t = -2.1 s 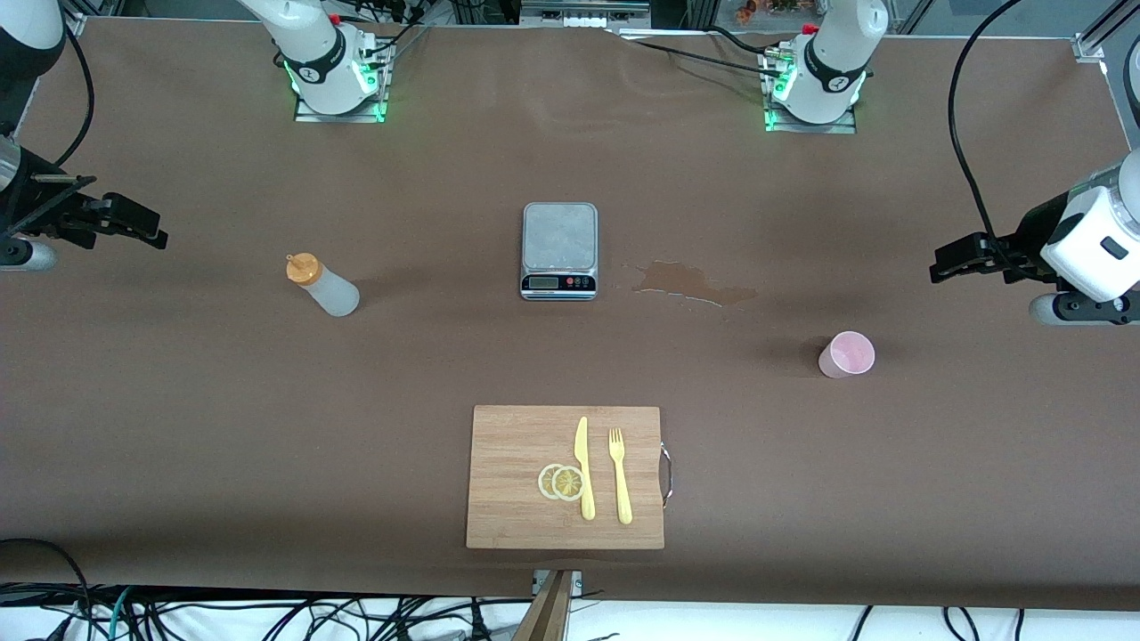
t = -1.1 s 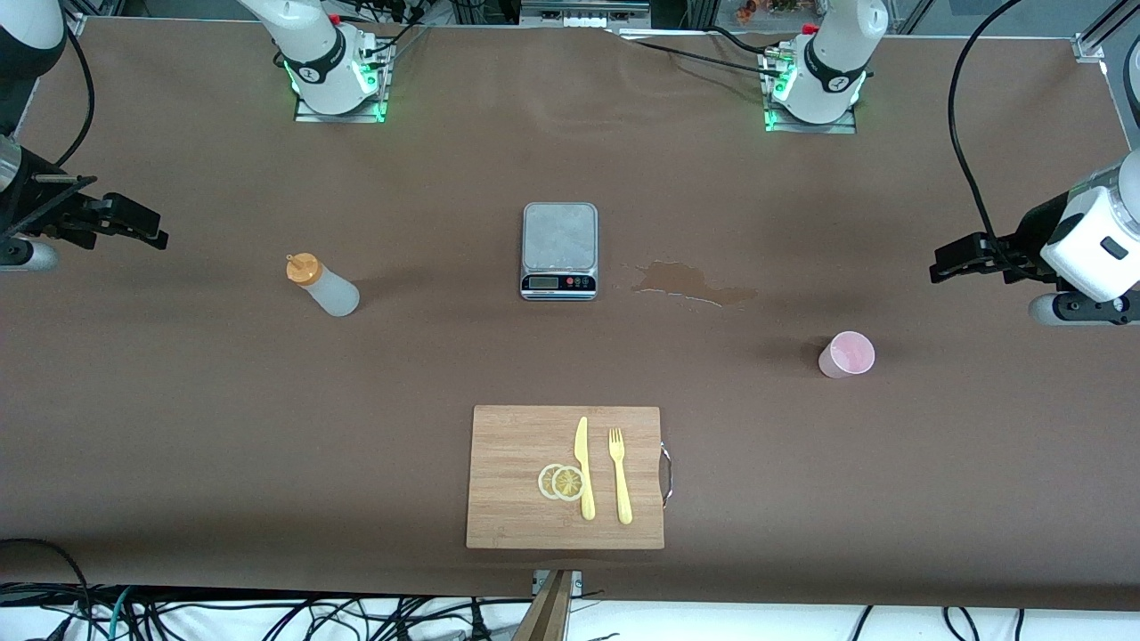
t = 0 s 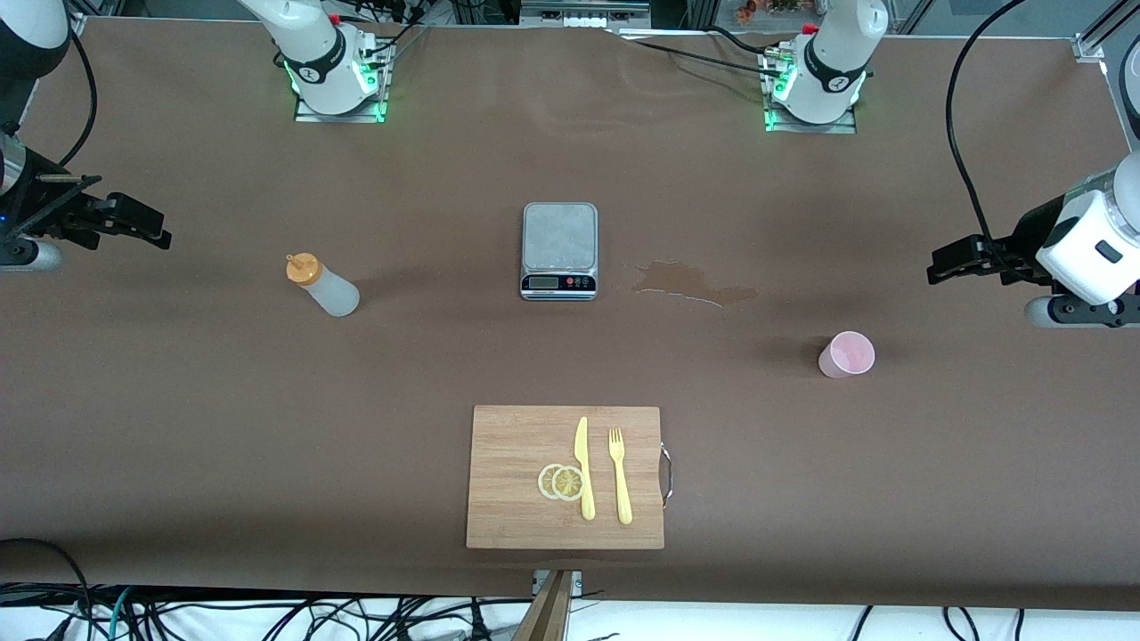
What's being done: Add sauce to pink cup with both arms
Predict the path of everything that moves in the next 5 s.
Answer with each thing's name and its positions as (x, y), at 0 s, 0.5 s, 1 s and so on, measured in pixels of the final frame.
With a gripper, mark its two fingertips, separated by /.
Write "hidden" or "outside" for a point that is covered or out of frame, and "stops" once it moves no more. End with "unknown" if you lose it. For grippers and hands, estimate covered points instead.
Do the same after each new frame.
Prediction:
pink cup: (846, 354) (846, 354) (846, 354) (846, 354) (846, 354) (846, 354) (846, 354) (847, 354) (847, 351) (808, 346) (712, 321)
robot's left gripper: (933, 276)/(999, 276) (933, 280)/(999, 279) (912, 305)/(971, 306) (872, 339)/(924, 343) (859, 345)/(907, 348) (859, 351)/(907, 353) (855, 348)/(893, 350) (865, 349)/(876, 350) (870, 351)/(872, 351) (835, 349)/(837, 349) (727, 320)/(729, 320)

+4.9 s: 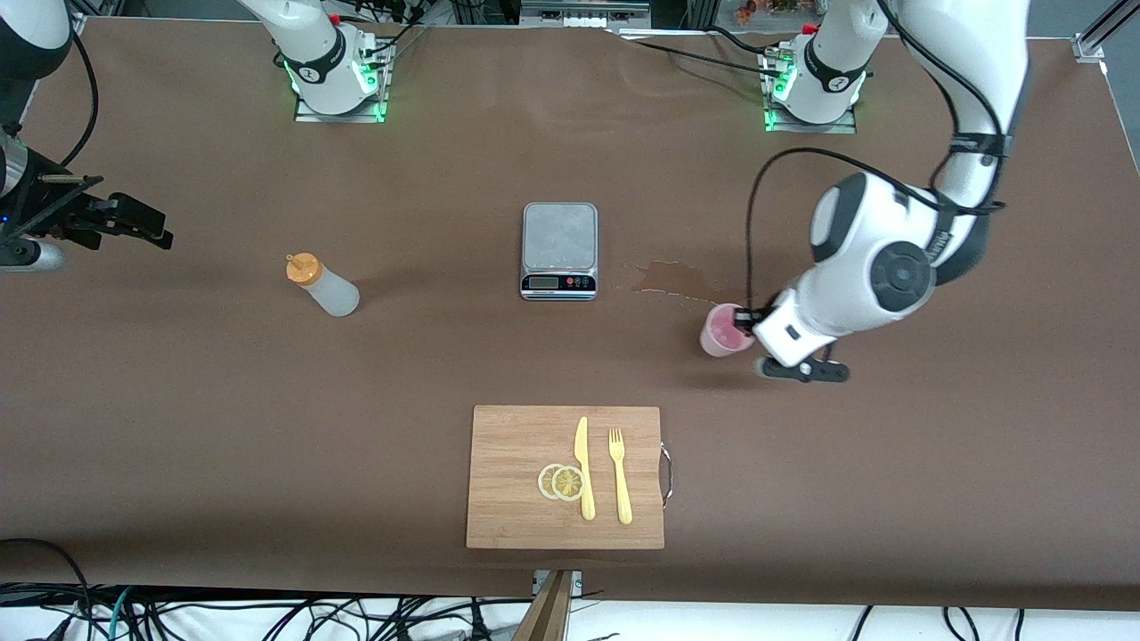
pink cup: (727, 329) (630, 277) (579, 242) (565, 232) stops
robot's left gripper: (744, 328)/(745, 328) (646, 272)/(648, 272) (601, 236)/(603, 237) (581, 226)/(582, 226) (577, 225)/(578, 225) (575, 226)/(578, 226) (559, 227)/(592, 227) (565, 232)/(618, 230) (693, 277)/(754, 273) (885, 306)/(947, 304) (935, 286)/(1003, 288)
robot's right gripper: (100, 243)/(166, 243) (100, 243)/(166, 243) (100, 243)/(166, 243) (100, 243)/(166, 243) (100, 243)/(166, 243) (100, 243)/(166, 243) (100, 243)/(166, 243) (107, 242)/(173, 241) (123, 233)/(188, 224) (106, 254)/(156, 221) (148, 284)/(170, 234)

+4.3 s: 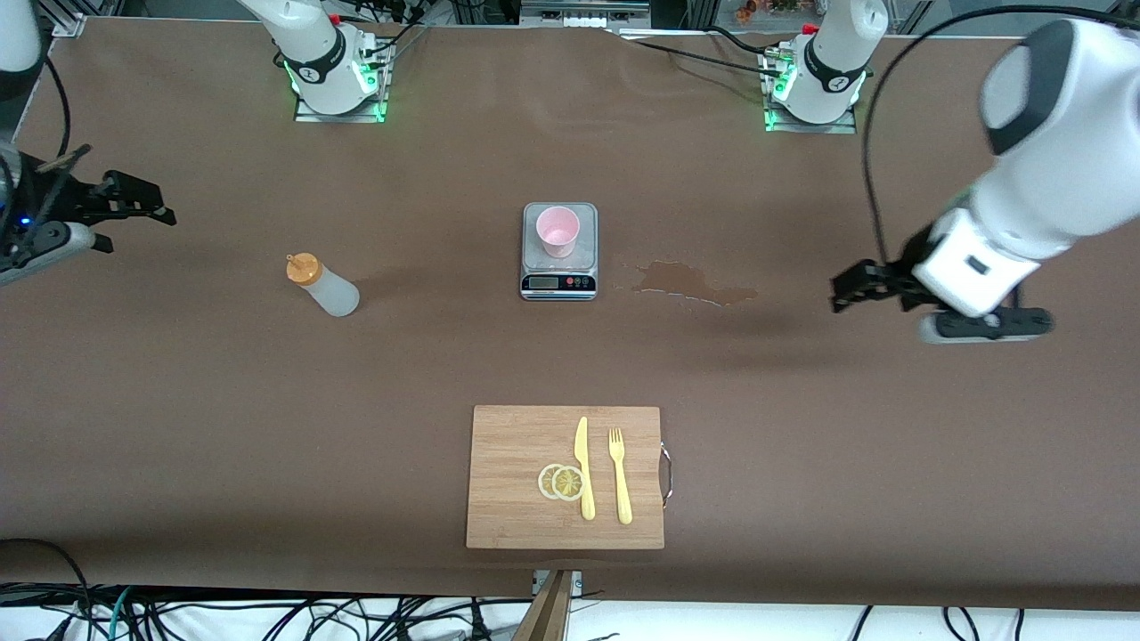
sauce bottle with orange cap: (324, 287) (324, 287) (324, 287) (324, 287) (324, 287) (324, 287) (335, 289) (372, 290) (414, 274) (456, 239) (475, 218)
robot's left gripper: (835, 304)/(898, 303) (924, 290)/(989, 292) (935, 284)/(1004, 287) stops
robot's right gripper: (112, 245)/(170, 220) (131, 277)/(161, 230) (177, 287)/(189, 234) (250, 306)/(252, 257) (311, 308)/(310, 262) (333, 299)/(331, 266) (342, 301)/(339, 277) (380, 318)/(378, 293) (422, 293)/(420, 272) (460, 254)/(462, 236) (478, 232)/(480, 215)

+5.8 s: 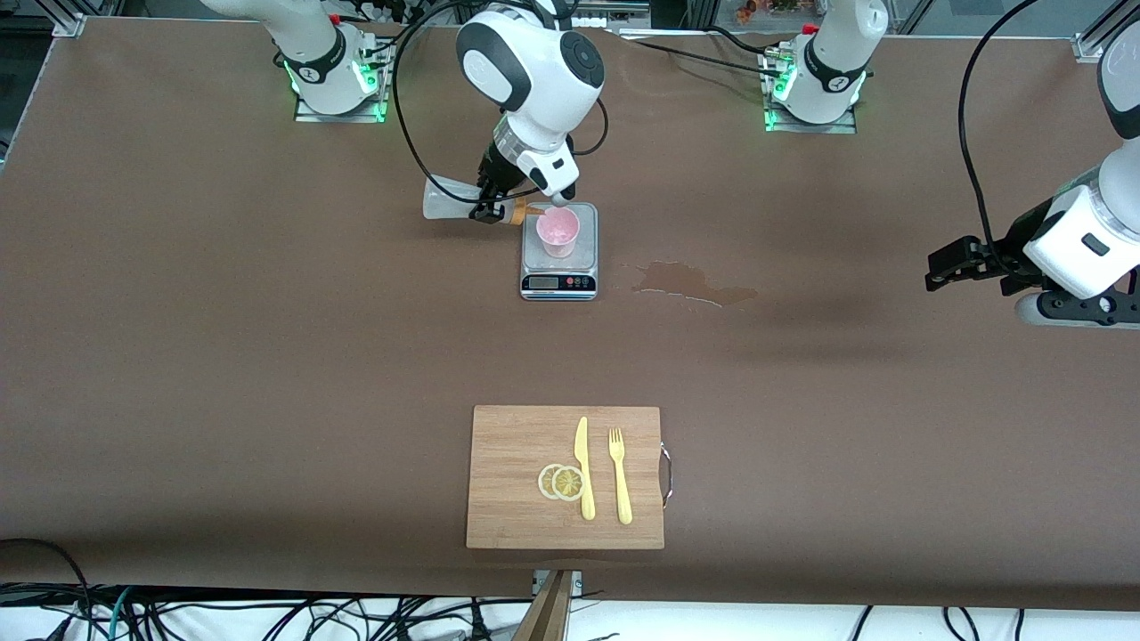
sauce bottle with orange cap: (472, 203) (472, 206) (475, 210) (451, 216) (424, 222) (383, 230) (314, 245) (312, 266) (321, 289) (312, 292) (312, 292)
robot's right gripper: (474, 219)/(475, 203) (474, 221)/(476, 206) (480, 224)/(483, 209) (477, 222)/(481, 207) (444, 230)/(449, 213) (380, 251)/(383, 232) (323, 258)/(325, 238) (327, 275)/(326, 257) (333, 295)/(332, 278) (323, 305)/(317, 264) (279, 306)/(271, 259)

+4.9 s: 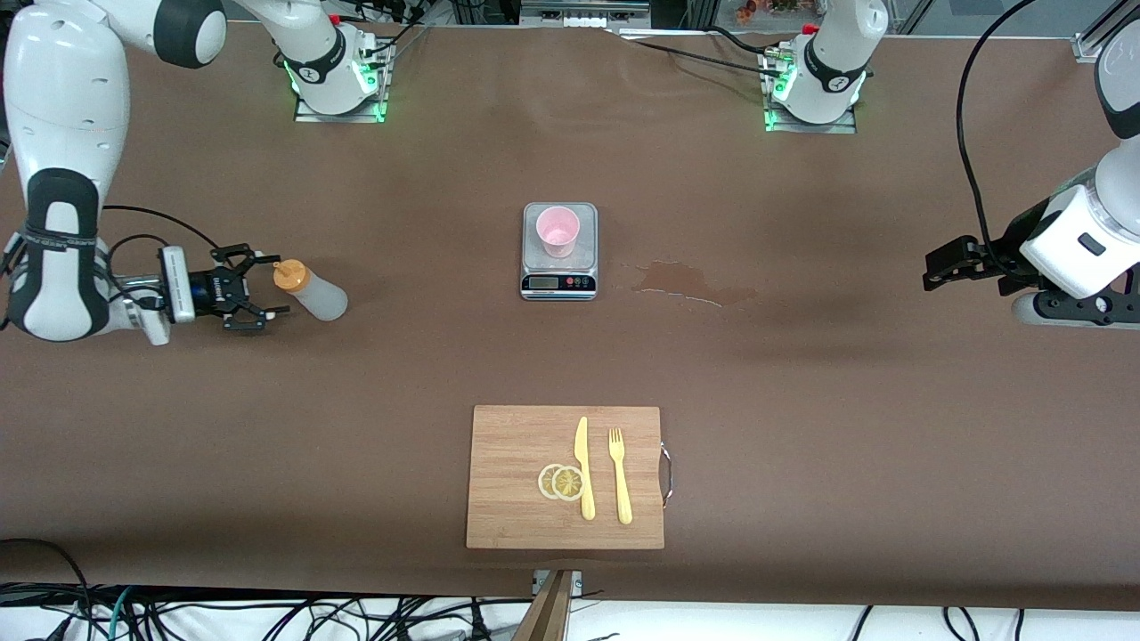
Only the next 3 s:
robot's right gripper: (289, 305)/(281, 259) (222, 304)/(213, 252) (189, 293)/(181, 238) (159, 281)/(177, 231) (129, 251)/(179, 218) (136, 223)/(200, 225) (100, 231)/(166, 228)

